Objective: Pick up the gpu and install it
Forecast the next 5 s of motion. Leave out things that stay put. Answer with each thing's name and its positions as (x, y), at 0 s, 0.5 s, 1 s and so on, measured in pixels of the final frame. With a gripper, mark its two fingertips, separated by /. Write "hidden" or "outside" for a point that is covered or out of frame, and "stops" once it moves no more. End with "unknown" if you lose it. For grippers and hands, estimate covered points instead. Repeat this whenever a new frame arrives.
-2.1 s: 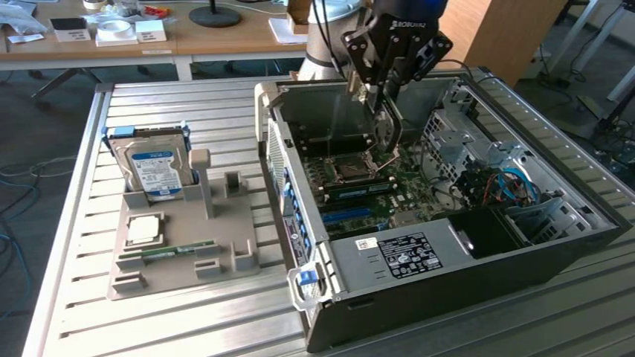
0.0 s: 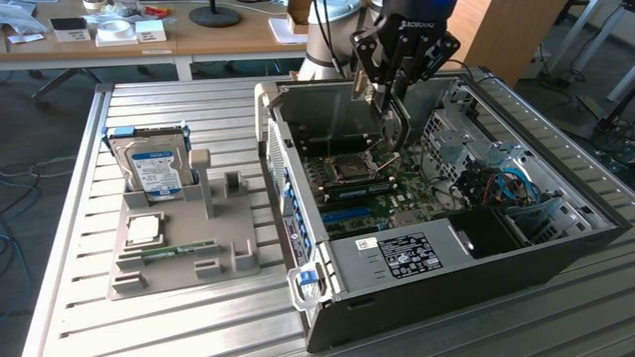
graphics card: (387, 112) (392, 112) (398, 111) (404, 110) (408, 109) (412, 108) (413, 108) (413, 108) (418, 107) (425, 107) (433, 106)
gripper: (392, 105)/(381, 106) (396, 105)/(385, 106) (402, 104)/(391, 105) (408, 104)/(396, 104) (414, 103)/(402, 104) (418, 103)/(407, 104) (419, 103)/(408, 103) (419, 103)/(408, 103) (422, 102)/(411, 103) (430, 102)/(420, 102) (439, 101)/(428, 102)

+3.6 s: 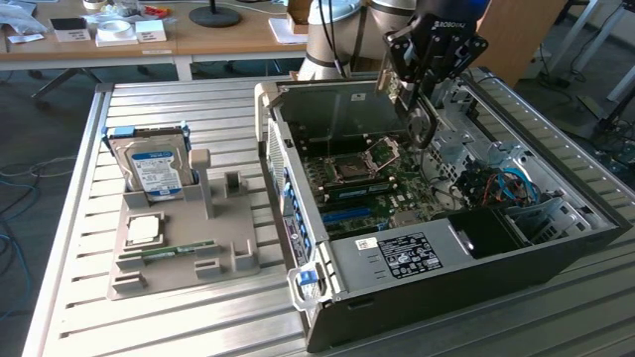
graphics card: (413, 108) (420, 107) (427, 106) (434, 106) (440, 104) (441, 104) (444, 104) (449, 103) (453, 103) stops
gripper: (419, 103)/(408, 103) (424, 102)/(413, 103) (432, 101)/(421, 102) (440, 101)/(430, 101) (446, 100)/(436, 101) (448, 100)/(437, 101) (451, 100)/(440, 100) (456, 99)/(446, 100) (462, 99)/(451, 99) stops

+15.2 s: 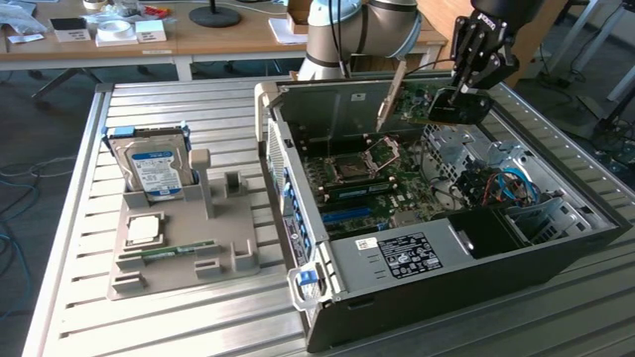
graphics card: (438, 104) (438, 105) (438, 105) (438, 106) (438, 107) (436, 111) (434, 115) (431, 119) (427, 121) (423, 123) (419, 125)
gripper: (452, 97)/(456, 104) (452, 97)/(456, 104) (451, 97)/(456, 104) (451, 97)/(456, 104) (450, 98)/(456, 105) (450, 100)/(456, 107) (447, 104)/(453, 111) (443, 108)/(450, 115) (438, 112)/(443, 119) (432, 114)/(438, 121) (431, 114)/(437, 121)

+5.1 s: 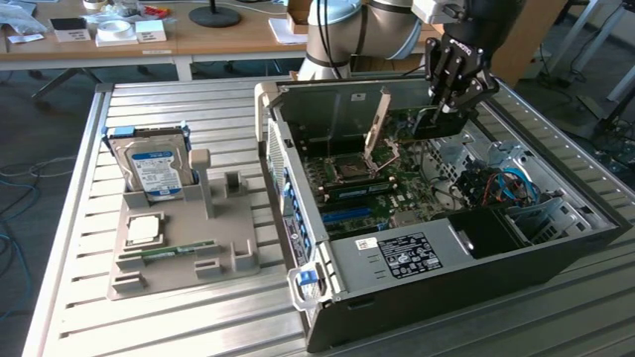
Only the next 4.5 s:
graphics card: (419, 125) (418, 126) (415, 129) (412, 133) (410, 136) stops
gripper: (431, 114)/(437, 121) (431, 115)/(437, 122) (429, 118)/(435, 125) (425, 123)/(431, 130) (423, 126)/(428, 133) stops

